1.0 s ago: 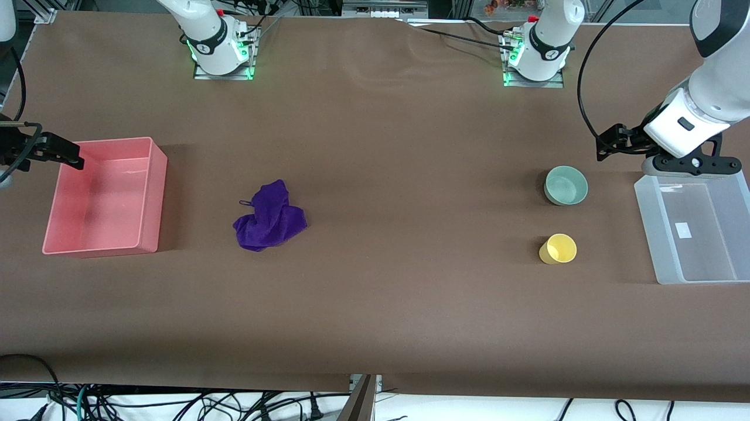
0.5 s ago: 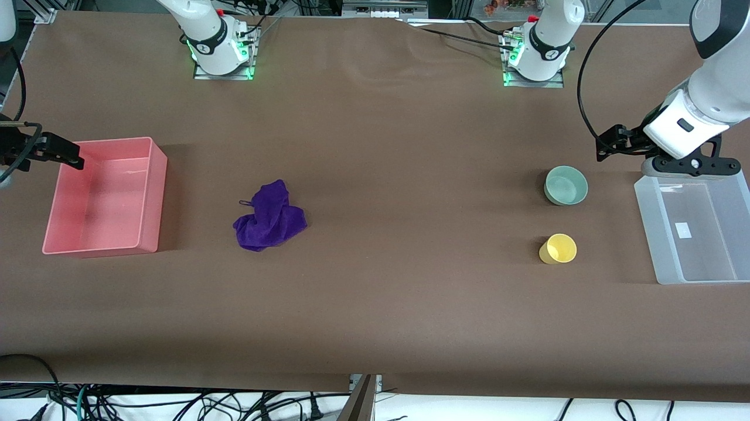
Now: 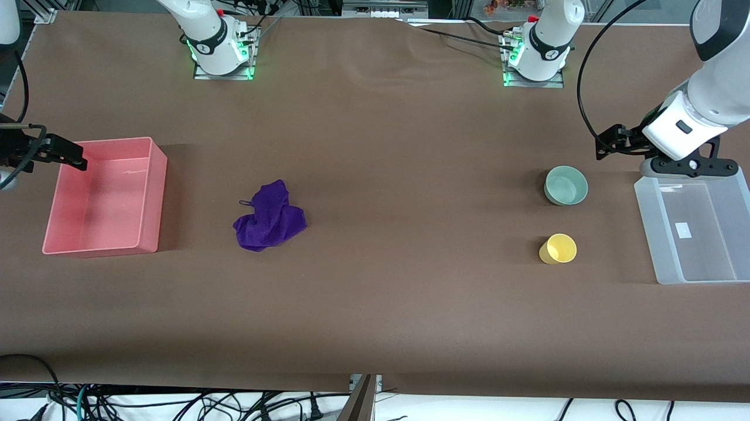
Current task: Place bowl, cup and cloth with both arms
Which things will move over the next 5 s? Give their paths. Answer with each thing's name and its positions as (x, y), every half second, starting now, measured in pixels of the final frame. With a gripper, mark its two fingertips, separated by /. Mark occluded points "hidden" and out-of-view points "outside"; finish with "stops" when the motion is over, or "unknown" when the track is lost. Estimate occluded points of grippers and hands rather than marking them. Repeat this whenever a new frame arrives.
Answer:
purple cloth: (271, 218) (271, 218) (271, 218) (271, 218) (271, 218) (240, 213) (176, 204) (130, 194) (108, 184) (110, 190) (113, 196)
green bowl: (566, 185) (566, 185) (565, 185) (563, 185) (566, 185) (599, 188) (663, 194) (695, 201) (686, 213) hidden hidden
robot's left gripper: (600, 156)/(645, 158) (594, 155)/(634, 157) (569, 175)/(602, 183) (567, 186)/(588, 198) (573, 198)/(575, 199) (614, 195)/(615, 195) (724, 194)/(725, 195) (707, 218)/(708, 219) (701, 220)/(711, 225) (704, 223)/(738, 239) (603, 240)/(635, 252)
robot's right gripper: (34, 168)/(83, 166) (88, 190)/(131, 184) (180, 230)/(213, 221) (239, 244)/(267, 234) (246, 240)/(266, 232) (257, 233)/(258, 232) (178, 214)/(179, 213) (77, 177)/(77, 177) (82, 173)/(83, 173) (85, 177)/(86, 177) (68, 187)/(89, 176)

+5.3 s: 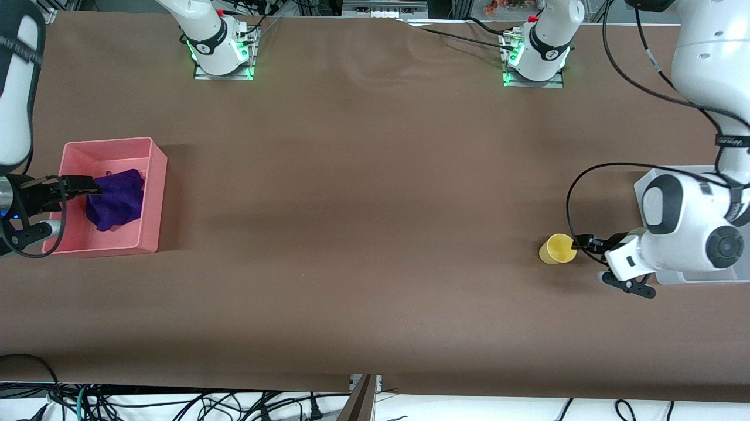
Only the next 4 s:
yellow cup: (558, 249) (561, 248) (574, 243) (614, 228) (655, 213) (688, 202) (686, 204) stops
robot's left gripper: (575, 245)/(603, 255) (565, 248)/(574, 252) (592, 246)/(594, 246) (711, 205)/(713, 205) (713, 199)/(714, 200) (707, 205)/(708, 206) (707, 203)/(719, 210) (695, 201)/(733, 217) (636, 191)/(677, 204)
robot's right gripper: (61, 206)/(99, 191) (4, 218)/(60, 200) (37, 171)/(86, 166) (54, 149)/(101, 148) (60, 149)/(106, 148) stops

